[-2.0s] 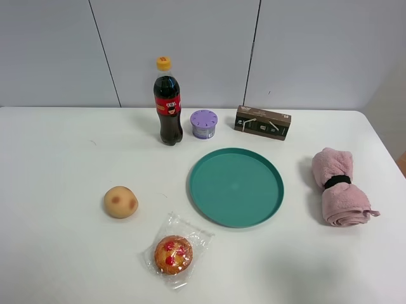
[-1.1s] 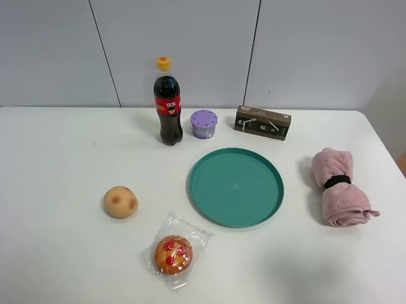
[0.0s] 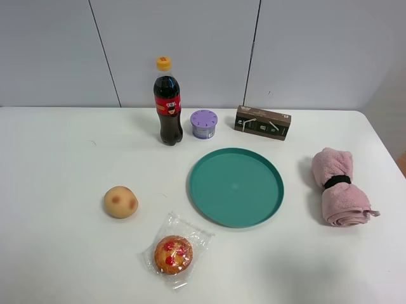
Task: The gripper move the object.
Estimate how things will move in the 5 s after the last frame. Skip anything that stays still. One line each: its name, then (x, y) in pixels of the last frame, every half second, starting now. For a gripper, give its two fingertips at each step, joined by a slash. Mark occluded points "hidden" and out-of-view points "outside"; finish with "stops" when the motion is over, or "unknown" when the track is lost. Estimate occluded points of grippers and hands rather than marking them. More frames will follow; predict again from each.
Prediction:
rolled pink towel with black band: (340, 187) (340, 187) (340, 187) (340, 187) (340, 187) (340, 187) (340, 187) (339, 188) (332, 188) (326, 189) (327, 186)
black robot gripper: outside outside outside outside (380, 136)/(405, 136) (369, 156)/(405, 156) (350, 170)/(397, 169) (328, 188)/(371, 186) (316, 193)/(352, 192) (309, 190)/(336, 190) (309, 186)/(333, 185)

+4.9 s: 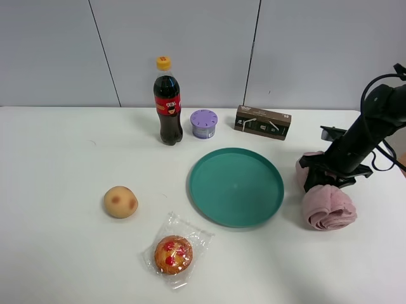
rolled pink towel with black band: (324, 191) (335, 171) (288, 150) (255, 158) (244, 176) (239, 179) stops
black robot gripper: (307, 191)/(331, 190) (316, 171)/(341, 170) (270, 153)/(291, 148) (239, 163)/(257, 156) (229, 182)/(247, 174) (222, 186)/(246, 174) (217, 178)/(249, 161) (237, 156)/(274, 141) (278, 128)/(323, 120) (345, 115)/(401, 114) (362, 151)/(405, 151)

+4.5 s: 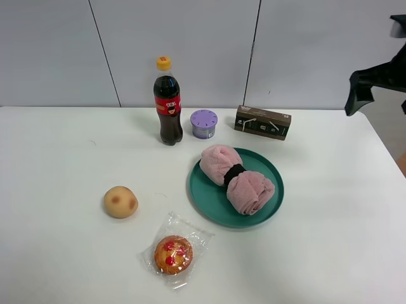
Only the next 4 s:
black robot gripper: (348, 115)/(405, 113) (363, 152)/(405, 153) (378, 189)/(405, 192) (387, 213)/(405, 218) (387, 225)/(405, 232) (391, 234)/(405, 241) (396, 234)/(405, 241) outside outside

